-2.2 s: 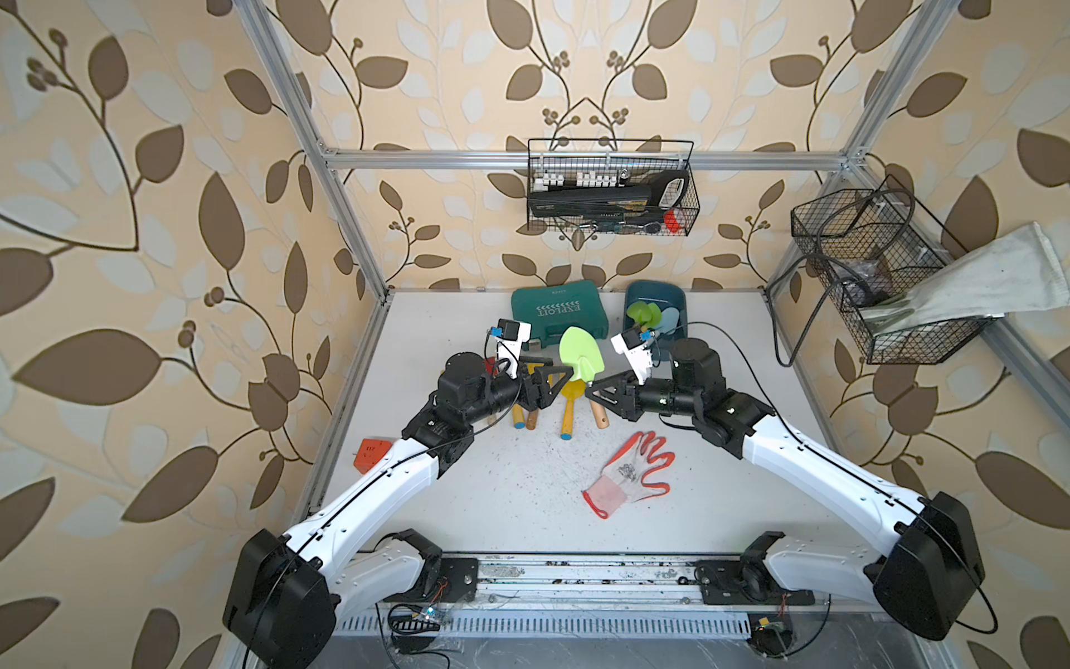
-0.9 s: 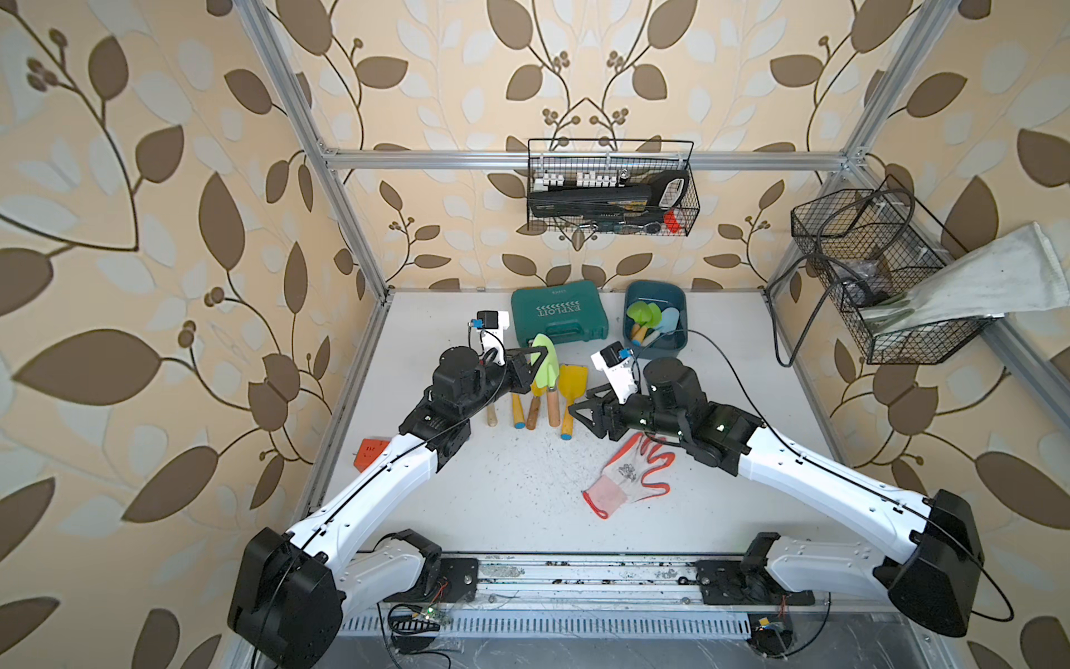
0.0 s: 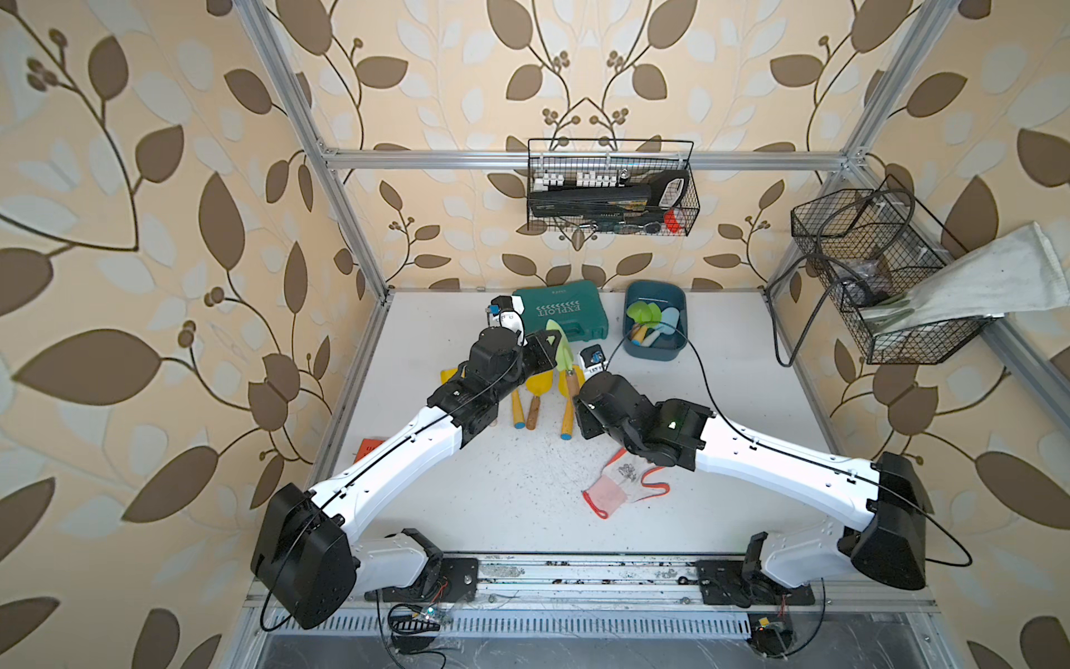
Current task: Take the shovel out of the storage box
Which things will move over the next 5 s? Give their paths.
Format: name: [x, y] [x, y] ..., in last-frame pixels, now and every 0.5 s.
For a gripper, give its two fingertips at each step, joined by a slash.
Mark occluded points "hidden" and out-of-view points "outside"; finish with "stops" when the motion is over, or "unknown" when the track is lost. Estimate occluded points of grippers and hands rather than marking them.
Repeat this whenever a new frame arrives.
pale green shovel with wooden handle: [562, 356] [562, 357] [573, 361] [594, 370] [602, 382] [603, 385] stops
robot's left gripper: [557, 334]/[558, 334] [556, 336]/[557, 335] [551, 337]/[570, 330] [542, 361]/[577, 363] [530, 378]/[566, 382] [523, 387]/[559, 388] stops
robot's right gripper: [574, 401]/[594, 393] [569, 403]/[583, 398] [576, 399]/[584, 397] [605, 400]/[609, 400] [600, 399]/[612, 400] [600, 390]/[622, 392] [592, 393]/[616, 397] [589, 387]/[610, 392] [589, 391]/[610, 395] [595, 400]/[615, 402] [595, 403]/[611, 404]

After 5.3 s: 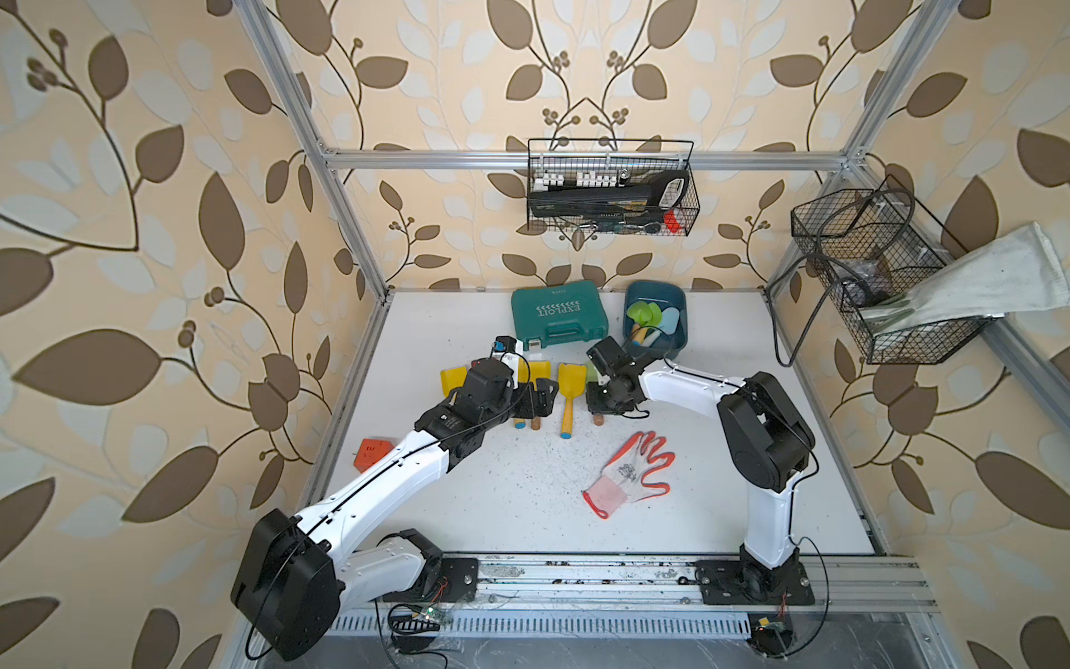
robot's right gripper: [590, 408]/[602, 408] [585, 408]/[604, 408] [600, 376]/[628, 375] [640, 319]/[662, 323] [632, 321]/[653, 327] [632, 328]/[648, 334] [631, 334]/[644, 338] [633, 334]/[641, 336] [637, 324]/[644, 326] [645, 314]/[652, 315] [649, 324]/[656, 325]

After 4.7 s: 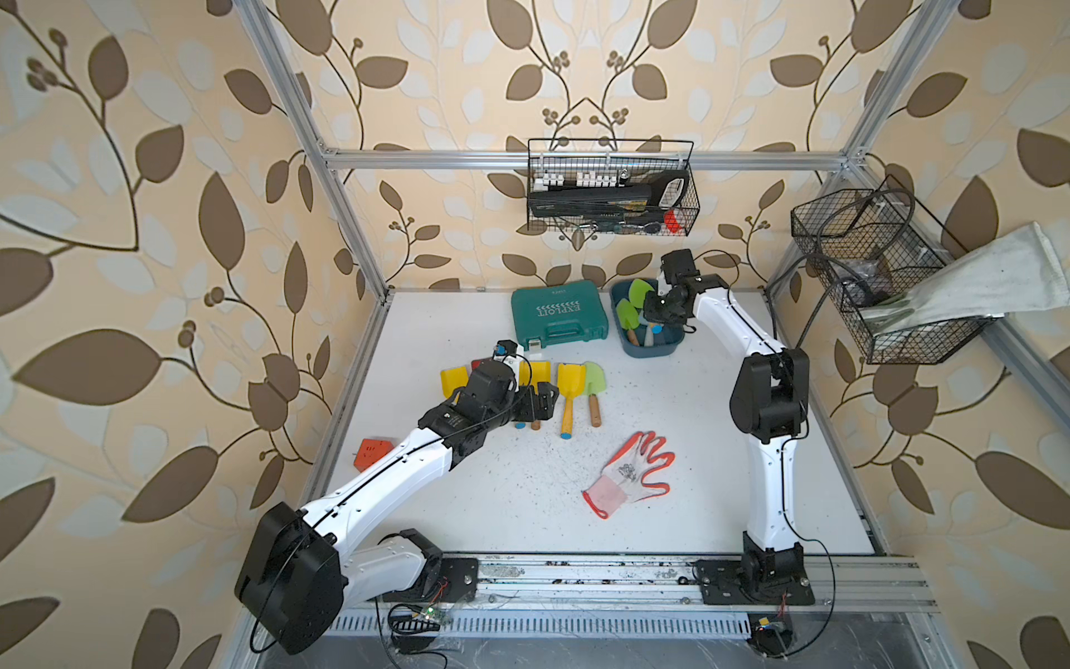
green shovel with yellow handle: [644, 308] [647, 314] [640, 323] [639, 334] [636, 341] [629, 346] [623, 348] [621, 352] [617, 368] [620, 384] [621, 389]
robot's left gripper: [517, 392]/[556, 391] [519, 392]/[557, 392] [532, 387]/[565, 390] [538, 373]/[567, 376] [558, 356]/[580, 351] [586, 338]/[602, 334] [602, 330]/[611, 327] [604, 332]/[605, 332] [608, 341]/[609, 341] [613, 361]/[614, 361] [615, 367]/[616, 367]
robot's right gripper: [647, 314]/[654, 316] [650, 327]/[657, 328] [639, 342]/[647, 342] [646, 373]/[654, 373] [640, 375]/[647, 375] [631, 379]/[638, 378] [626, 381]/[633, 380] [622, 382]/[641, 381] [643, 376]/[664, 379] [652, 370]/[672, 374] [653, 372]/[674, 377]

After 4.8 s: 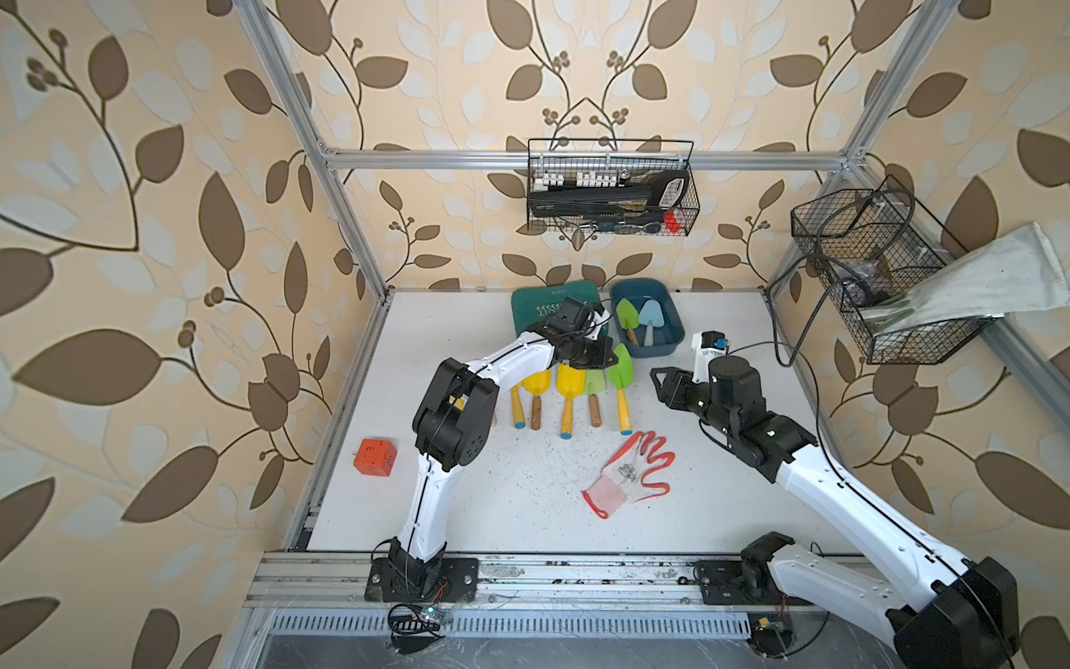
robot's left gripper: [616, 361]/[617, 361] [613, 372]/[615, 372] [614, 373]/[615, 373] [610, 370]/[619, 369] [607, 368]/[622, 367] [579, 359]/[597, 362] [555, 385]/[575, 392] [543, 378]/[568, 386] stops
robot's right gripper: [652, 372]/[673, 376] [653, 372]/[674, 376] [654, 372]/[675, 376] [654, 371]/[675, 376] [655, 371]/[676, 376] [646, 373]/[672, 378] [643, 309]/[664, 313] [635, 313]/[653, 317] [621, 336]/[639, 338] stops

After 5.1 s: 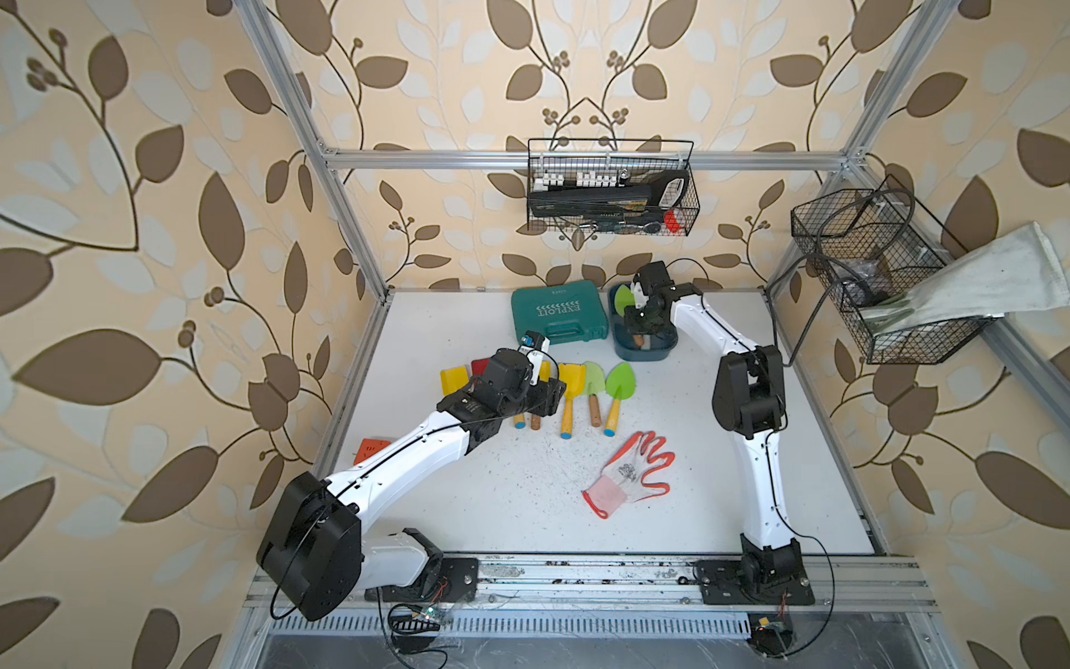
bright green shovel with wooden handle: [630, 313] [644, 310] [656, 335] [659, 373] [651, 394] stops
robot's right gripper: [629, 328]/[636, 328] [641, 321]/[648, 321] [655, 353]/[663, 354] [656, 397]/[664, 398] [644, 415]/[651, 416] [647, 409]/[655, 410] [642, 399]/[662, 402] [644, 342]/[666, 345] [638, 324]/[658, 328] [634, 327]/[655, 332] [637, 334]/[650, 337]

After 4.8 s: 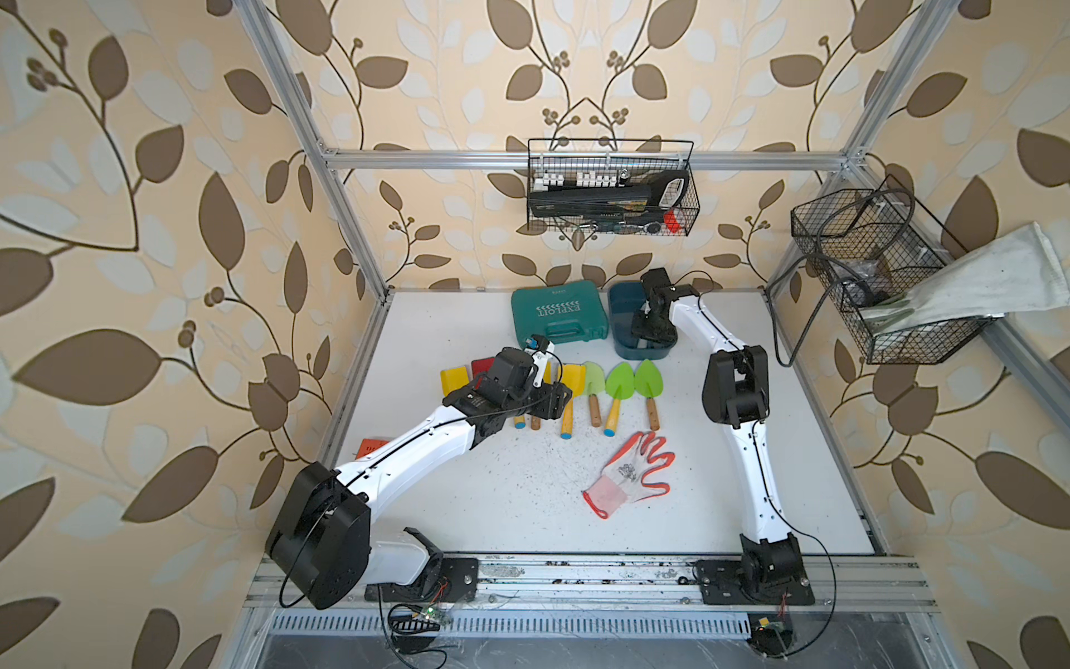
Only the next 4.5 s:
light blue shovel: [647, 324] [646, 312] [645, 299] [672, 323] [687, 358] [681, 384] stops
robot's left gripper: [544, 387]/[571, 395] [543, 388]/[571, 395] [544, 388]/[571, 395] [545, 388]/[572, 396] [542, 387]/[570, 394] [541, 386]/[568, 393] [540, 387]/[568, 394] [540, 387]/[568, 394] [525, 382]/[565, 390] [470, 374]/[514, 383]
robot's right gripper: [635, 335]/[652, 339] [641, 335]/[647, 337] [641, 318]/[648, 320] [672, 305]/[680, 306] [686, 374]/[694, 376] [675, 394]/[683, 396] [675, 407]/[682, 409] [670, 396]/[685, 401] [671, 372]/[710, 381] [687, 381]/[730, 385]

